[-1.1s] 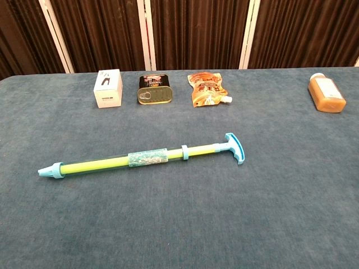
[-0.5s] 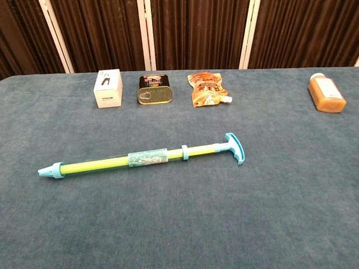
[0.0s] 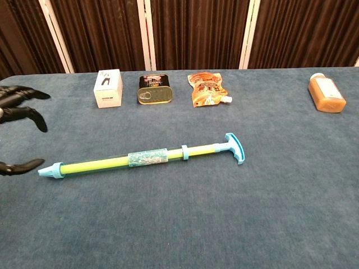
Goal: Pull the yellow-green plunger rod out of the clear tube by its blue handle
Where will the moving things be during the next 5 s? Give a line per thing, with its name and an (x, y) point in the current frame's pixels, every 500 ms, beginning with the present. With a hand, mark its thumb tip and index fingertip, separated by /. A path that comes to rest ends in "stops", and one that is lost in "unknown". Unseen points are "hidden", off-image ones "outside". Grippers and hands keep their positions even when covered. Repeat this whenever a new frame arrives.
clear water pump with yellow-green plunger and blue handle: (145, 158) (145, 158) (145, 158) (143, 152) (143, 150) (144, 150) (139, 151) (122, 165) (117, 178) (112, 178) (106, 168)
left robot hand: (44, 160)/(45, 131) (71, 170)/(71, 146) (76, 177)/(74, 157) (76, 177)/(66, 163) (79, 178)/(67, 165) (79, 178)/(68, 164) (75, 177)/(61, 162) (51, 183)/(36, 166) (35, 196)/(21, 177) (24, 197)/(12, 177) outside
right robot hand: outside outside outside outside outside (334, 182)/(298, 101) (278, 179)/(243, 104) (248, 191)/(216, 120) (231, 211)/(208, 156) (215, 212)/(214, 180) (210, 183)/(223, 168)

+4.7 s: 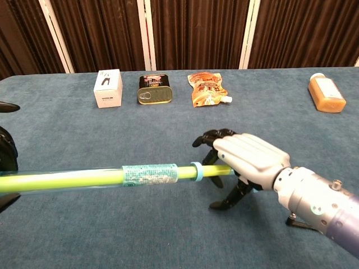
clear water pump with yellow-green plunger and blue handle: (109, 177) (104, 162) (98, 154) (92, 133) (90, 112) (90, 98) (90, 87) (101, 84) (107, 87) (112, 127) (126, 152)
right robot hand: (210, 207)/(221, 187) (210, 166)/(225, 156) (221, 147)/(231, 145) (230, 121)/(238, 115) (245, 94)/(251, 87) (249, 71)/(256, 63) (251, 45)/(257, 36) (269, 34)/(275, 24) (271, 52)/(274, 38) (274, 87)/(274, 38) (262, 117)/(255, 67)

